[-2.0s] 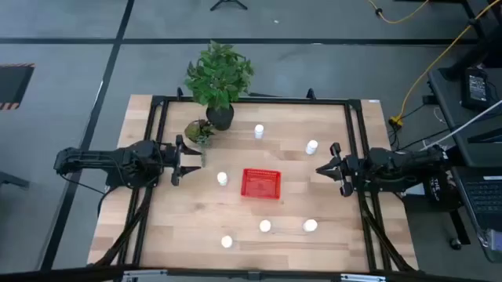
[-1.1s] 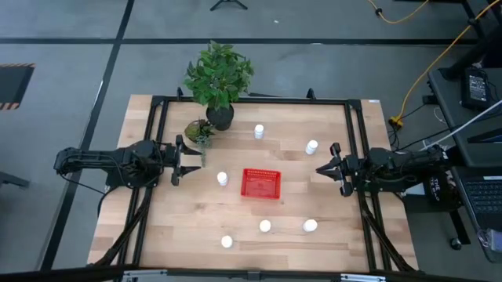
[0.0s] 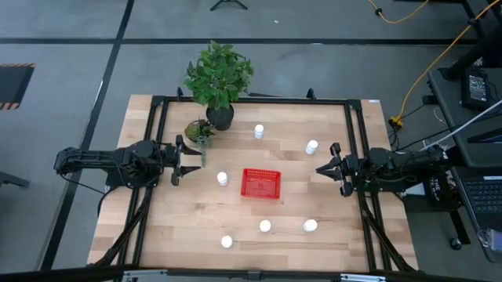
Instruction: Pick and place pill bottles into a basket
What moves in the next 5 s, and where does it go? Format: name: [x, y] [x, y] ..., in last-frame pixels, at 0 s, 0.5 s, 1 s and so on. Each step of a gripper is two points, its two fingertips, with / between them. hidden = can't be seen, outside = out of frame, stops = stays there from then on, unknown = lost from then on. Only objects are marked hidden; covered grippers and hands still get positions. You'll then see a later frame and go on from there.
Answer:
robot's left gripper: [201, 154]/[200, 167] [201, 154]/[200, 167] [201, 154]/[200, 167] [201, 154]/[201, 166] [189, 127]/[193, 139] [158, 103]/[163, 105] [163, 105]/[169, 111] [165, 106]/[170, 113] [170, 108]/[176, 115] stops
robot's right gripper: [316, 173]/[316, 171] [317, 173]/[316, 171] [317, 173]/[316, 171] [317, 172]/[317, 170] [324, 143]/[324, 142] [332, 128]/[333, 127] [304, 125]/[305, 125] [302, 139]/[303, 138] [316, 150]/[323, 146] [308, 152]/[324, 142] [304, 153]/[318, 142]

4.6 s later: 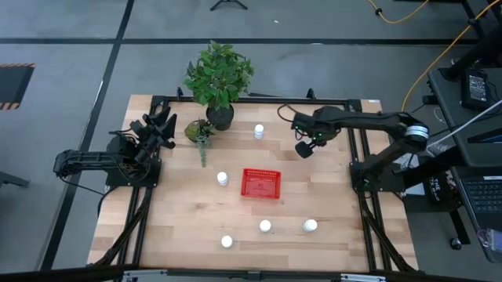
robot's left gripper: [170, 108]/[176, 114] [171, 108]/[177, 115] [171, 109]/[177, 115] [172, 109]/[178, 115] [178, 113]/[184, 120] [179, 114]/[186, 122] [179, 114]/[186, 122] [180, 115]/[186, 123] [180, 115]/[186, 123] [180, 115]/[187, 123] [183, 117]/[190, 126]
robot's right gripper: [308, 152]/[323, 141] [304, 152]/[318, 142] [309, 149]/[315, 145] [293, 146]/[298, 141] [277, 165]/[281, 159] [273, 182]/[276, 176] [269, 185]/[272, 178] [273, 182]/[276, 176] [271, 185]/[277, 173] [258, 169]/[266, 155] [260, 129]/[272, 116]

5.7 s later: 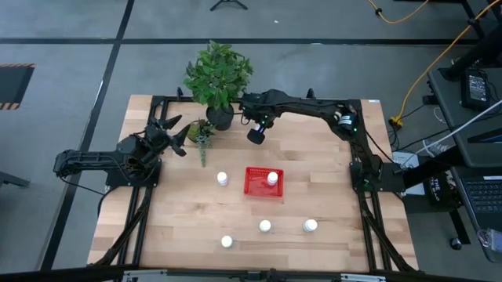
white pill bottle: [259, 132] hidden hidden hidden hidden hidden hidden hidden hidden [263, 174] [263, 173]
robot's left gripper: [181, 116]/[189, 125] [181, 116]/[189, 124] [181, 116]/[189, 124] [181, 116]/[189, 124] [184, 118]/[191, 127] [188, 123]/[194, 133] stops
robot's right gripper: [257, 136]/[267, 122] [254, 134]/[264, 120] [255, 138]/[263, 126] [259, 138]/[262, 133] [268, 148]/[272, 141] [259, 164]/[262, 156] [257, 176]/[259, 168] [261, 183]/[263, 176] [262, 182]/[264, 175] [264, 182]/[266, 173] [262, 184]/[267, 168]

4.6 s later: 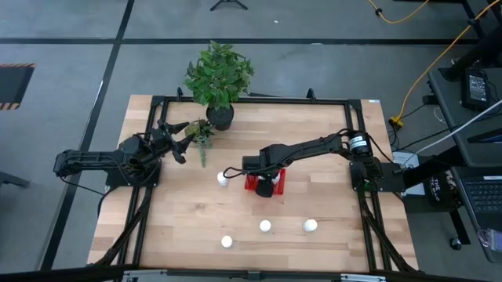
robot's left gripper: [189, 123]/[194, 133] [189, 123]/[194, 133] [190, 125]/[195, 134] [187, 122]/[191, 132] [190, 125]/[195, 137] [193, 129]/[198, 141] stops
robot's right gripper: [265, 184]/[268, 172] [260, 183]/[265, 166] [226, 175]/[227, 156] [237, 156]/[241, 136] [282, 192]/[292, 173] [307, 224]/[323, 211] [304, 228]/[320, 216] [305, 232]/[320, 220] [306, 233]/[312, 228] [282, 217]/[287, 209] [253, 178]/[257, 171]

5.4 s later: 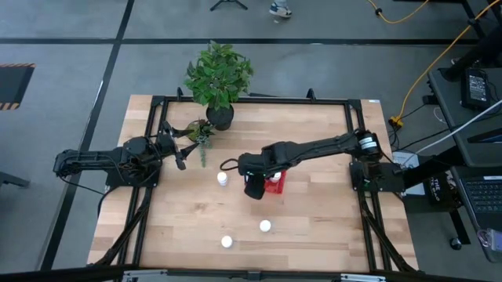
robot's right gripper: [253, 181]/[256, 174] [254, 178]/[257, 171] [255, 175]/[258, 168] [249, 176]/[255, 161] [264, 192]/[266, 172] [269, 230]/[268, 208] [258, 232]/[261, 211] [257, 235]/[264, 216] [259, 231]/[269, 214] [263, 238]/[273, 221] [263, 233]/[270, 221]

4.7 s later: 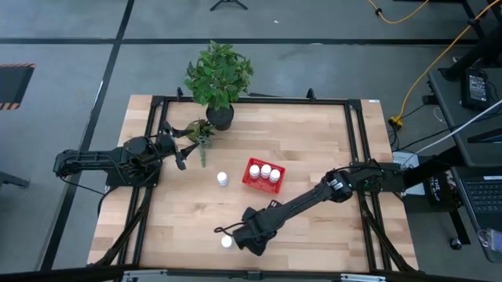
robot's right gripper: [262, 236]/[272, 220] [264, 232]/[269, 224] [261, 213]/[266, 205] [258, 183]/[263, 176] [258, 183]/[262, 176] [258, 186]/[262, 178] [256, 185]/[261, 178] [255, 186]/[259, 179] [252, 188]/[258, 178] [248, 190]/[254, 179] [222, 190]/[227, 178]

